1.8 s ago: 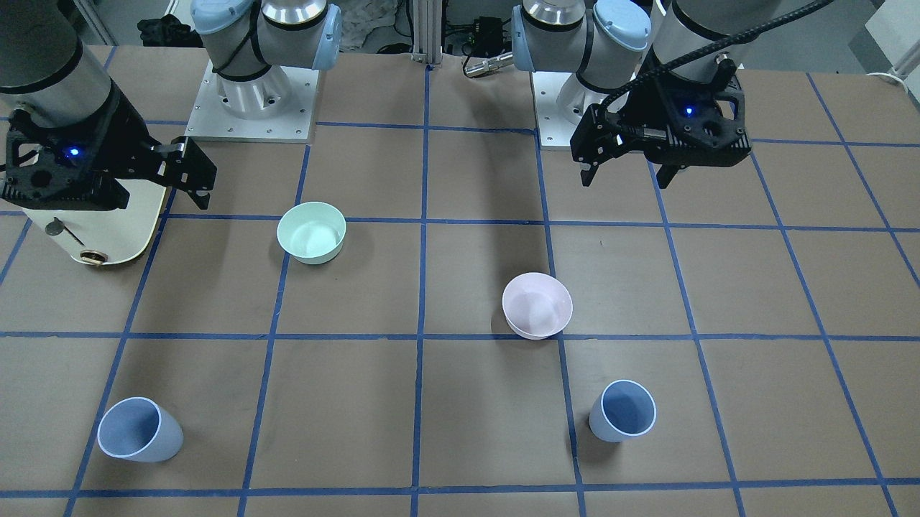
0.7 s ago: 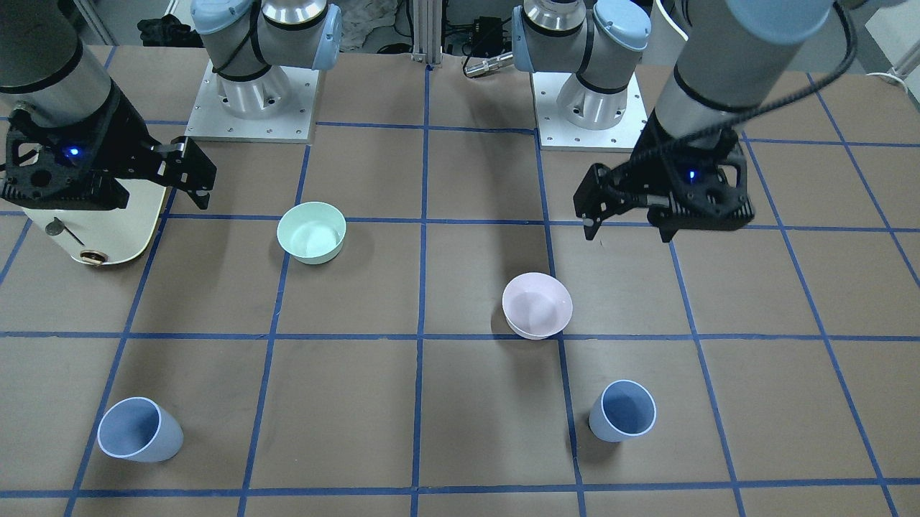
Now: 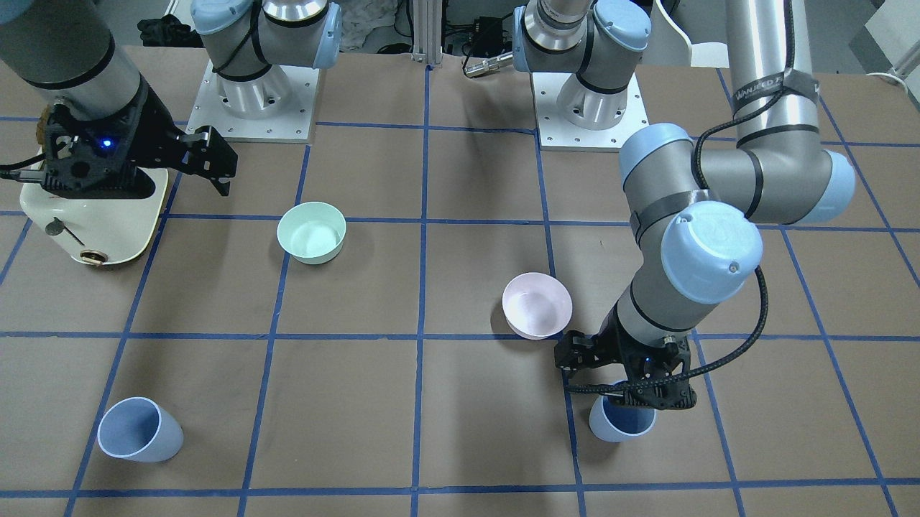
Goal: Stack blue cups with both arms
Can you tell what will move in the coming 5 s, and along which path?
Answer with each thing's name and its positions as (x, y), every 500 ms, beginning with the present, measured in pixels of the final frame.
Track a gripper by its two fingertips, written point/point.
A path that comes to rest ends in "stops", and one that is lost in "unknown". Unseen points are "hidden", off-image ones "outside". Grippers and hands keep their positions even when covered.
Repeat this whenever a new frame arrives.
blue cup: (622, 411) (622, 411) (578, 407) (528, 402) (478, 395) (428, 388) (413, 386) stops
robot's left gripper: (631, 374)/(570, 372) (619, 407)/(566, 405) (592, 411)/(578, 411) (499, 401)/(496, 401) (404, 387)/(401, 387) (425, 371)/(383, 369) (500, 251)/(433, 250) (557, 207)/(493, 208) (623, 215)/(557, 216) (621, 198)/(555, 198) (622, 196)/(556, 196)
robot's right gripper: (225, 191)/(154, 191) (246, 186)/(175, 189) (240, 183)/(167, 186) (239, 184)/(165, 187) (239, 184)/(165, 186) (231, 189)/(157, 191) (193, 217)/(119, 215) (144, 324)/(70, 318) (120, 407)/(45, 400) (118, 445)/(48, 437) (128, 443)/(60, 435)

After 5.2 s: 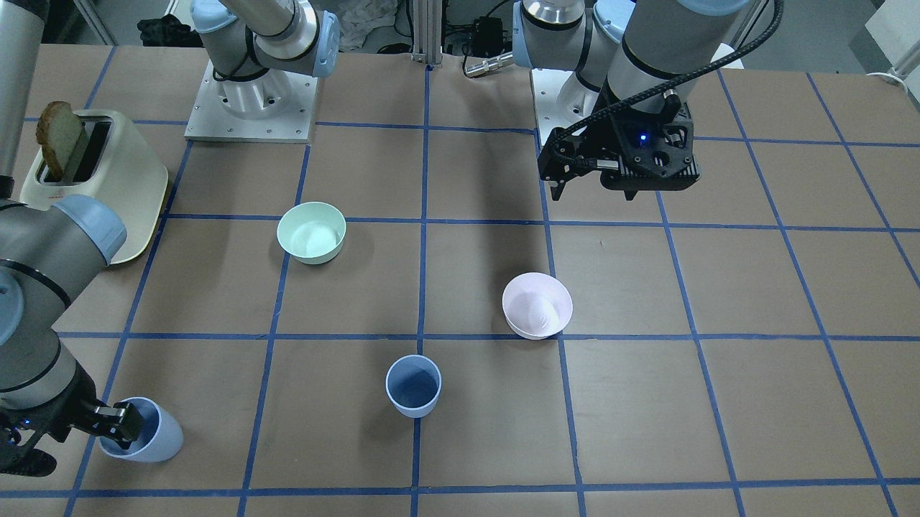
blue cup: (139, 429) (139, 433) (172, 425) (272, 395) (332, 383) (371, 381) (399, 376) (411, 369) stops
robot's right gripper: (129, 442)/(63, 434) (117, 438)/(91, 435) (120, 429)/(116, 429) (225, 391)/(221, 390) (337, 360)/(334, 359) (363, 362)/(360, 361) (373, 368)/(369, 367) (377, 371)/(370, 369) (372, 377)/(323, 364) (249, 348)/(176, 339) (205, 269)/(132, 257)

